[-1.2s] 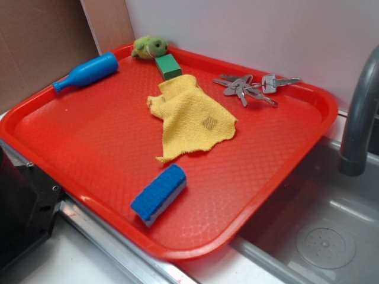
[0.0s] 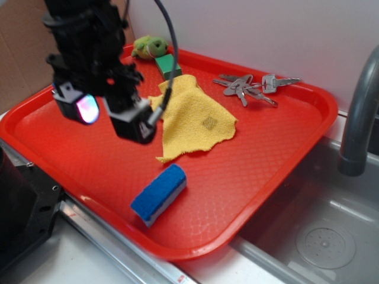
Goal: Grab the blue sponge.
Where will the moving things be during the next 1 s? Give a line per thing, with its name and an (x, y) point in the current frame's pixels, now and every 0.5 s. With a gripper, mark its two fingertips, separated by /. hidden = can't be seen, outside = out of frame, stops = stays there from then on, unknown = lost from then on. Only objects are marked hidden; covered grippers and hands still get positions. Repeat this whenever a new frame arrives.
blue sponge: (159, 195) (159, 195) (150, 196)
robot's right gripper: (99, 124)/(142, 138) (146, 170)/(182, 190) (156, 193)/(191, 217)

